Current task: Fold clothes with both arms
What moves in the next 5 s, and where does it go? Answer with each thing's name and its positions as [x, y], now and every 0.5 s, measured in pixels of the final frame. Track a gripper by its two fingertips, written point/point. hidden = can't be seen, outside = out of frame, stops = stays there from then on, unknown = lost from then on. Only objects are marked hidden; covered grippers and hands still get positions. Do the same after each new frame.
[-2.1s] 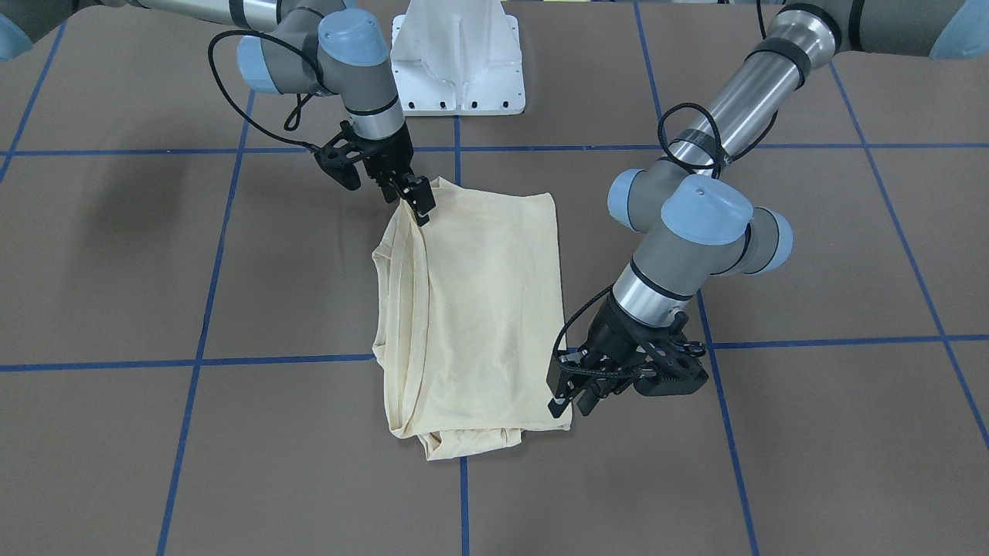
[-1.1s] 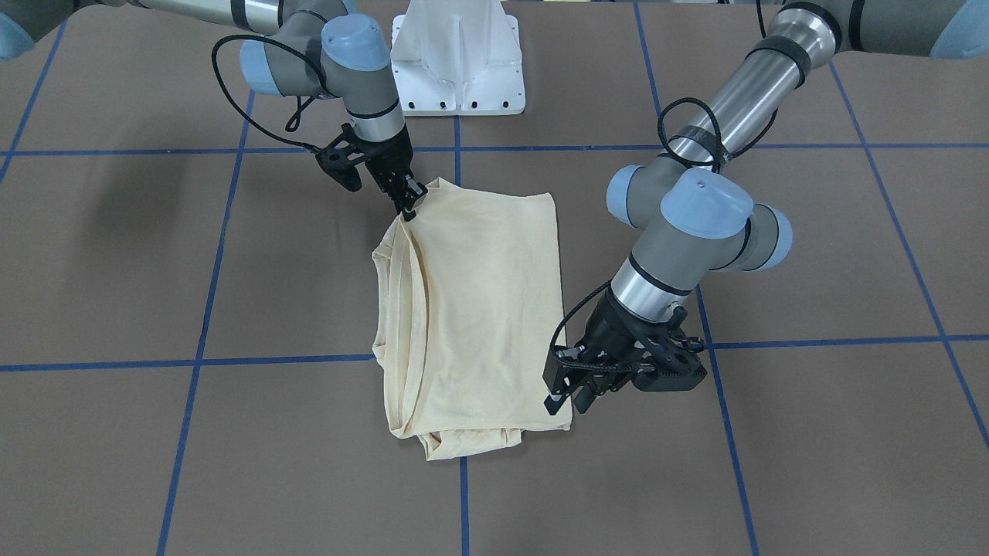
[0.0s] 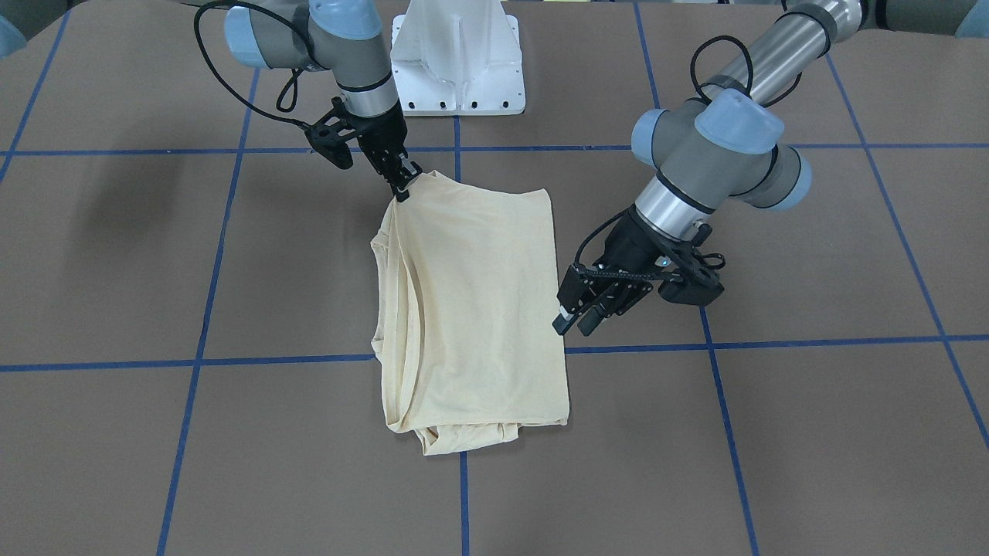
cream shirt: [471, 310] [471, 310] [471, 310] [471, 310] [471, 310] [471, 308] [466, 293] [462, 279] [460, 278] [464, 308] [467, 331]
robot's left gripper: [581, 336]/[557, 334] [560, 233]/[542, 233] [540, 203]/[527, 207] [558, 204]/[545, 209] [555, 202]/[542, 208] [548, 197]/[538, 201] [537, 193]/[537, 193] [526, 171]/[526, 171] [519, 138]/[519, 138] [533, 240]/[533, 240] [563, 351]/[562, 351]
robot's right gripper: [403, 200]/[402, 199] [403, 198]/[402, 197] [404, 197]/[403, 197] [404, 198]/[403, 197] [404, 198]/[403, 197] [404, 198]/[403, 197] [404, 198]/[403, 197] [398, 186]/[397, 185] [382, 184]/[381, 183] [395, 279]/[394, 278] [407, 356]/[406, 354]

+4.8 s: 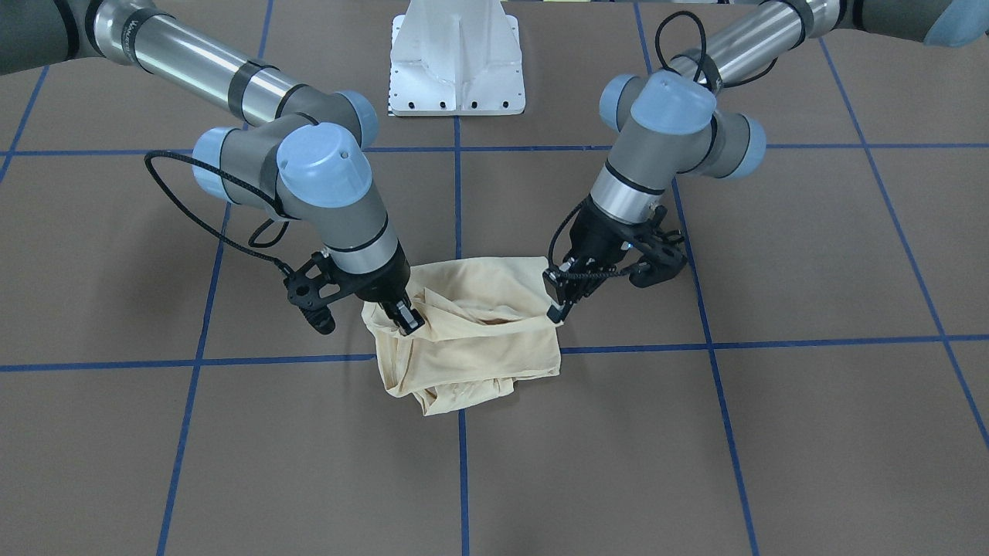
cream shirt: [467, 329] [468, 336] [469, 343] stops
robot's left gripper: [554, 321]/[554, 321] [588, 396]/[583, 399] [613, 405]/[589, 415] [682, 386]/[654, 386] [840, 367]/[808, 359] outside outside outside outside outside/[953, 225] outside/[943, 224]
robot's right gripper: [408, 332]/[407, 331] [395, 422]/[386, 413] [386, 464]/[344, 425] [330, 464]/[281, 430] [97, 442]/[35, 426] outside outside outside outside outside outside

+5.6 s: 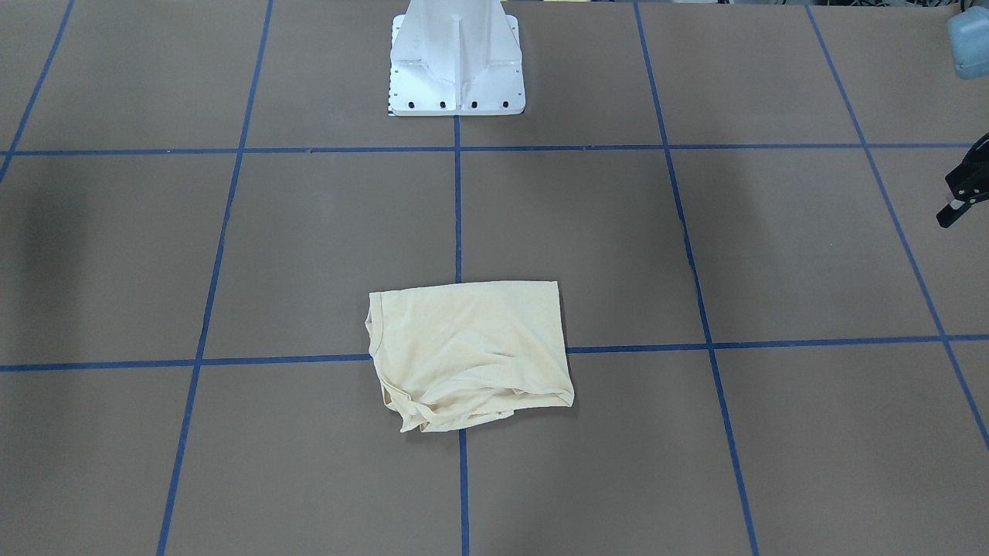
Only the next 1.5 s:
robot's left gripper: outside/[943, 224] outside/[943, 226] outside/[949, 241] outside/[980, 246]

